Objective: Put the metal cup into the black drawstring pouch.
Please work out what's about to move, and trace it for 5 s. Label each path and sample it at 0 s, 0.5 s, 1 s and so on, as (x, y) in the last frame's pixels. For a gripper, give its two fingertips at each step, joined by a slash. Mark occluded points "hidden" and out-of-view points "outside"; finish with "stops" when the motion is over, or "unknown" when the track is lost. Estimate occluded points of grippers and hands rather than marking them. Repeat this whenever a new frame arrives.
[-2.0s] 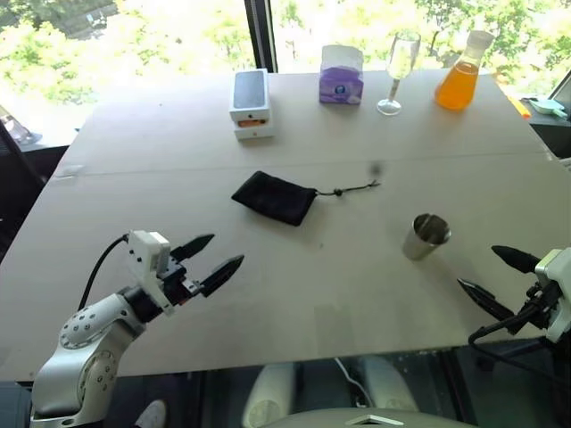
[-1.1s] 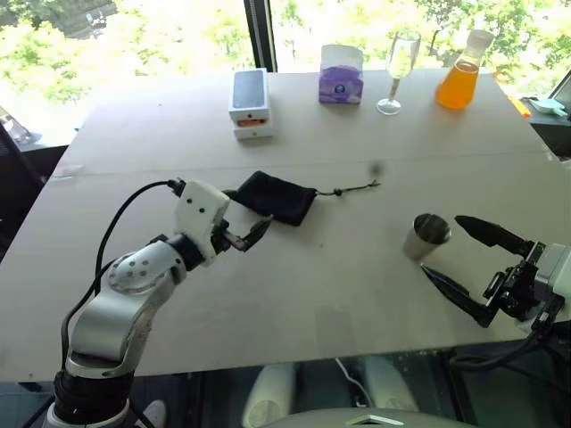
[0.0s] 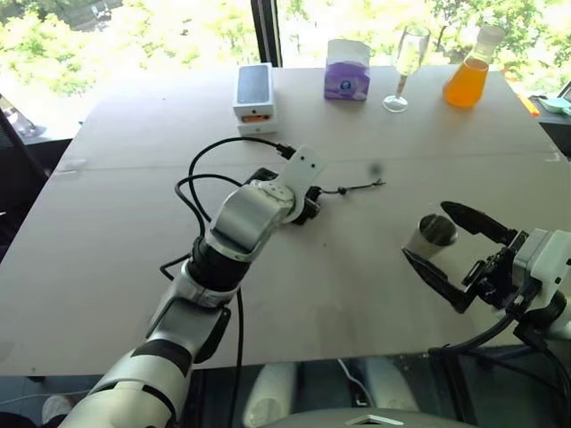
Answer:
black drawstring pouch: (275, 198) (277, 192) (263, 182) (269, 186) (261, 197) (259, 209) (250, 201) (248, 197) stops
metal cup: (431, 236) (431, 236) (428, 235) (426, 234) (427, 234) (419, 232) (419, 232) (426, 234) stops
left gripper: (289, 186)/(309, 205) (293, 191)/(299, 197) (277, 184)/(282, 188) (279, 193)/(281, 198) (266, 206)/(267, 211) (267, 214)/(267, 220) (255, 212)/(256, 221) (244, 203)/(261, 235) (215, 202)/(262, 232) (216, 200)/(254, 231) (221, 195)/(248, 230)
right gripper: (441, 204)/(401, 248) (435, 194)/(397, 238) (434, 198)/(396, 241) (431, 207)/(392, 249) (429, 212)/(390, 253) (420, 217)/(380, 257) (419, 218)/(377, 259) (417, 228)/(379, 273) (419, 238)/(385, 282) stops

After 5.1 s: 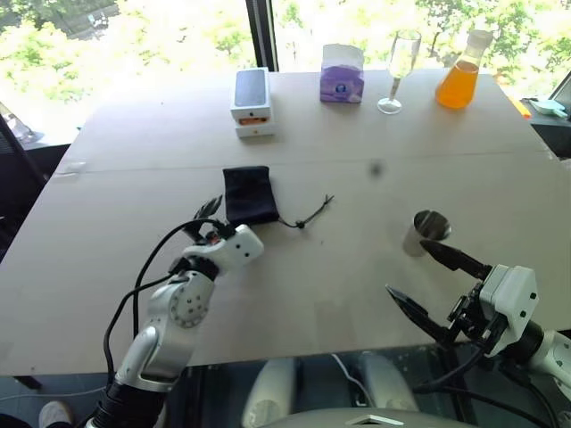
black drawstring pouch: (250, 195) (250, 195) (252, 191) (254, 189) (259, 192) (265, 202) (236, 197) (274, 212) (284, 210) stops
left gripper: (222, 194)/(247, 230) (226, 193)/(250, 227) (219, 184)/(251, 218) (233, 181)/(258, 208) (261, 182)/(269, 195) (272, 199)/(277, 205) (244, 192)/(248, 198) (286, 210)/(288, 214) (294, 211)/(296, 216) stops
right gripper: (419, 242)/(385, 285) (419, 242)/(385, 286) (417, 244)/(384, 289) (416, 245)/(381, 289) (412, 244)/(378, 288) (415, 235)/(379, 278) (426, 205)/(388, 247) (441, 207)/(411, 251) (440, 223)/(421, 264) (431, 225)/(416, 256) (423, 226)/(416, 238)

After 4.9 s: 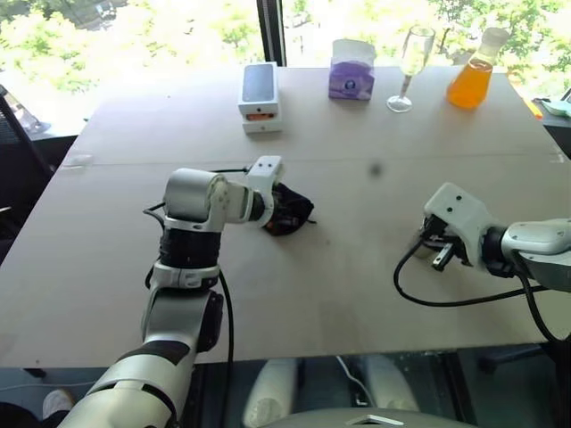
metal cup: (433, 235) (409, 223) (376, 202) (371, 188) (366, 187) (342, 190) (314, 193) (321, 189) (323, 192) (327, 180) (336, 216)
left gripper: (297, 211)/(299, 216) (296, 210)/(298, 215) (294, 208)/(295, 212) (292, 207)/(294, 211) (290, 206)/(292, 211) (292, 200)/(294, 204) (301, 195)/(302, 200) (304, 198)/(305, 203) (302, 196)/(303, 200) (304, 198)/(305, 202) (310, 202)/(310, 206)
right gripper: (426, 228)/(419, 241) (408, 218)/(401, 227) (377, 198)/(369, 208) (374, 184)/(366, 194) (369, 181)/(361, 191) (346, 184)/(339, 192) (317, 190)/(311, 196) (318, 192)/(313, 200) (318, 200)/(313, 208) (326, 188)/(320, 196) (338, 222)/(333, 232)

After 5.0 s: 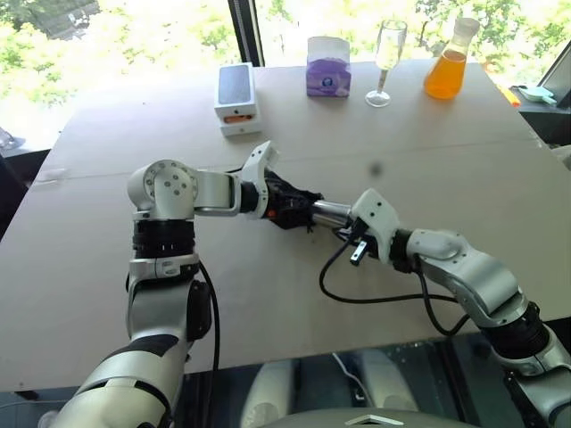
black drawstring pouch: (290, 203) (288, 218) (300, 202) (303, 197) (291, 195) (289, 189) (298, 188) (289, 165) (282, 175) (287, 201) (286, 206)
metal cup: (336, 216) (322, 187) (302, 157) (313, 152) (332, 172) (349, 190) (335, 196) (330, 204) (327, 200) (327, 219) (327, 198)
left gripper: (310, 202)/(310, 206) (313, 204)/(314, 209) (315, 188)/(316, 193) (315, 179)/(316, 184) (304, 183)/(305, 188) (301, 182)/(302, 187) (310, 180)/(310, 185) (309, 179)/(309, 185) (305, 183)/(306, 188) (299, 192)/(300, 197) (299, 196)/(300, 202)
right gripper: (338, 222)/(333, 232) (322, 200)/(317, 210) (304, 170)/(299, 177) (311, 168)/(306, 175) (333, 185)/(327, 192) (355, 201)/(349, 209) (342, 206)/(335, 214) (337, 212)/(331, 220) (331, 208)/(325, 216) (335, 229)/(328, 236) (328, 209)/(323, 216)

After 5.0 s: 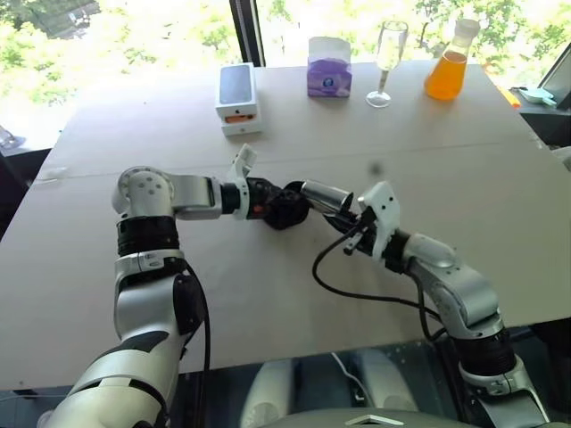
black drawstring pouch: (286, 206) (287, 202) (284, 177) (288, 165) (288, 149) (294, 155) (294, 150) (297, 161) (300, 167) (303, 176) (306, 195)
metal cup: (327, 198) (317, 211) (310, 213) (318, 192) (329, 177) (311, 177) hidden hidden hidden hidden hidden
left gripper: (299, 196)/(300, 202) (299, 193)/(300, 199) (306, 193)/(307, 198) (310, 184)/(311, 189) (311, 169)/(312, 174) (321, 167)/(322, 172) (325, 166)/(326, 171) (327, 176)/(328, 181) (329, 182)/(330, 187) stops
right gripper: (328, 209)/(323, 216) (318, 223)/(311, 230) (312, 220)/(306, 226) (316, 197)/(310, 204) (323, 181)/(318, 188) (303, 185)/(298, 191) (307, 177)/(302, 185) (309, 182)/(303, 189) (310, 181)/(305, 188) (307, 183)/(301, 193) (301, 193)/(295, 209)

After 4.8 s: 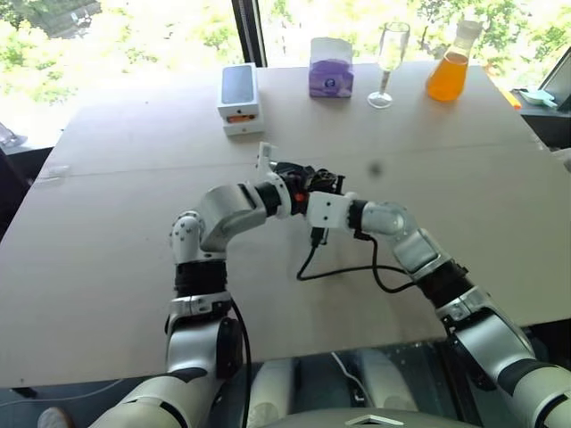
black drawstring pouch: (305, 185) (308, 210) (307, 209) (300, 207) (291, 207) (285, 207) (289, 207) (311, 200) (337, 203) stops
left gripper: (334, 177)/(335, 182) (324, 193)/(325, 198) (321, 191)/(321, 196) (308, 191)/(309, 196) (296, 191)/(297, 196) (289, 191)/(289, 197) (292, 195)/(293, 201) (306, 193)/(312, 207) (312, 191)/(330, 218) (340, 160)/(360, 186) (367, 138)/(384, 159)
right gripper: (301, 186)/(295, 202) (301, 204)/(294, 221) (313, 199)/(307, 217) (340, 202)/(333, 216) (332, 213)/(322, 226) (330, 218)/(322, 228) (369, 195)/(366, 199) (390, 151)/(387, 156) (391, 124)/(388, 129) (386, 113)/(383, 119) (382, 106)/(378, 112)

